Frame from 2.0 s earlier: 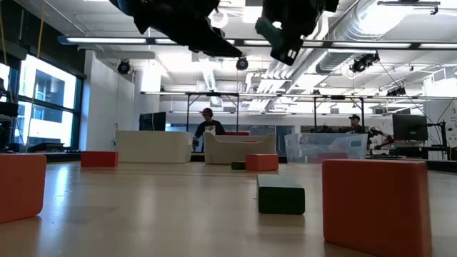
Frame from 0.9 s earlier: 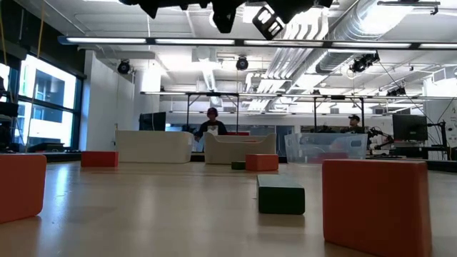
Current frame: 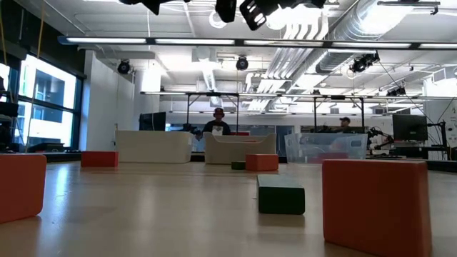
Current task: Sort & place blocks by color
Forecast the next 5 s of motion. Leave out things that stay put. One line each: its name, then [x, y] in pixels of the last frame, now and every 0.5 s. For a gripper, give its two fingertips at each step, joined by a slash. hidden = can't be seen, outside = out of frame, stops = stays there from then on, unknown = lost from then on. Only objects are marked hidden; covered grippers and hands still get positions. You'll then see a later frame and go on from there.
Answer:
green block: hidden hidden hidden [239, 31] [220, 67] [189, 100] [173, 118] [166, 127] hidden hidden hidden
robot's left gripper: outside outside outside [249, 14]/[248, 11] [228, 60]/[228, 59] [194, 98]/[195, 98] [176, 109]/[176, 110] [169, 133]/[170, 133] [165, 142]/[166, 143] [162, 142]/[165, 143] [164, 130]/[167, 131]
robot's right gripper: outside outside outside/[244, 15] [248, 37]/[243, 50] [244, 57]/[247, 66] [245, 62]/[250, 70] [246, 64]/[253, 71] [246, 66]/[254, 72] [246, 65]/[254, 72] [245, 65]/[254, 72] [243, 60]/[250, 68]

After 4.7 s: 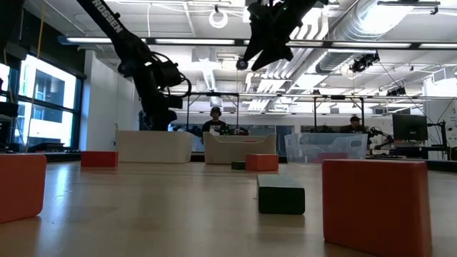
orange block: [262, 162] [262, 162] [262, 162] [262, 162] [262, 162] [262, 162] [262, 162] [258, 155] [248, 137] [237, 120] [237, 117]
robot's left gripper: [162, 139]/[165, 141] [166, 125]/[169, 126] [176, 104]/[180, 102] [176, 66]/[181, 61] [166, 62]/[172, 57] [166, 62]/[172, 56] [166, 62]/[172, 57] [166, 63]/[170, 59] [161, 68]/[164, 65] stops
robot's right gripper: [244, 62]/[252, 70] [244, 60]/[249, 68] [256, 75]/[256, 80] [258, 88]/[252, 92] [263, 120]/[253, 122] [269, 144]/[256, 146] [271, 160]/[258, 161] [268, 164]/[262, 164] [250, 144]/[247, 145] [224, 110]/[225, 110] [242, 119]/[245, 118]

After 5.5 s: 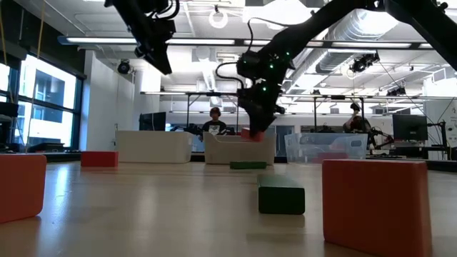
robot's left gripper: [165, 72]/[169, 72] [166, 73]/[170, 72] [166, 73]/[169, 72] [155, 79]/[159, 78] [147, 83]/[148, 79] [119, 92]/[124, 87] [94, 88]/[105, 85] [47, 76]/[62, 72] outside outside outside
robot's right gripper: [252, 137]/[256, 136] [255, 138]/[259, 138] [253, 139]/[260, 138] [245, 126]/[252, 126] [238, 103]/[244, 105] [242, 103]/[248, 104] [244, 104]/[249, 105] [242, 103]/[247, 105] [239, 102]/[244, 104] [225, 95]/[233, 99] [213, 85]/[224, 91]

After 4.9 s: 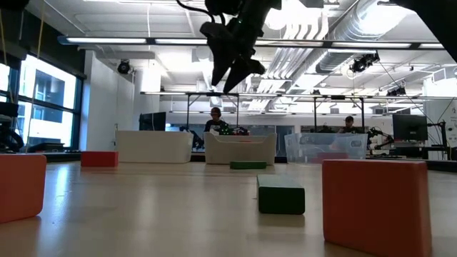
red block: hidden hidden hidden hidden hidden hidden hidden hidden [111, 71] [147, 75] [171, 77]
robot's left gripper: outside outside outside outside outside outside outside [24, 145]/outside [123, 85]/[109, 88] [151, 83]/[145, 86] [166, 83]/[164, 86]
robot's right gripper: [215, 86]/[225, 93] [212, 84]/[223, 90] [210, 81]/[222, 88] [209, 80]/[221, 86] [209, 79]/[221, 85] [209, 79]/[221, 85] [209, 79]/[221, 85] [209, 79]/[221, 85] [208, 81]/[220, 89] [197, 73]/[209, 84] [186, 62]/[196, 75]

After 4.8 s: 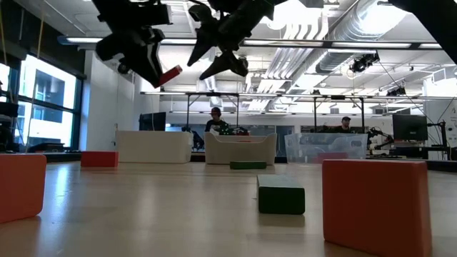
red block: [168, 76] [177, 75] [187, 69] [196, 73] [220, 88] [264, 106] [296, 105] [311, 116] [309, 138] [311, 148] [314, 154]
robot's left gripper: [164, 82]/[161, 85] [175, 78]/[174, 81] [183, 71]/[184, 73] [183, 71]/[184, 74] [181, 70]/[184, 75] [176, 75]/[180, 79] [173, 77]/[177, 82] [170, 79]/[175, 84] [171, 80]/[176, 84] [174, 82]/[181, 83] [177, 83]/[185, 80]
robot's right gripper: [190, 67]/[200, 79] [184, 60]/[194, 73] [186, 63]/[193, 72] [189, 68]/[191, 70] [218, 91]/[220, 92] [262, 106]/[264, 105] [295, 106]/[296, 105] [311, 116]/[313, 116] [305, 140]/[308, 141] [311, 148]/[314, 149] [307, 142]/[314, 145]

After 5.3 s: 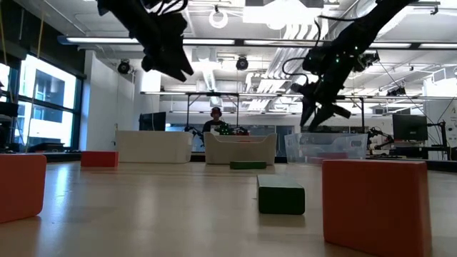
green block: [248, 165] [248, 165] [248, 165] [248, 165] [248, 165] [248, 165] [248, 165] [247, 165] [234, 133] [202, 128] [169, 123]
robot's left gripper: [185, 79]/[192, 74] [192, 71]/[198, 65] [214, 64]/[223, 57] [240, 102]/[249, 99] [243, 130]/[252, 130] [242, 152]/[250, 154] [242, 161]/[249, 164] [242, 162]/[245, 163] [230, 130]/[231, 131] [195, 106]/[198, 106] [166, 120]/[168, 120]
robot's right gripper: [301, 127]/[308, 131] [287, 102]/[294, 107] [284, 94]/[291, 98] stops

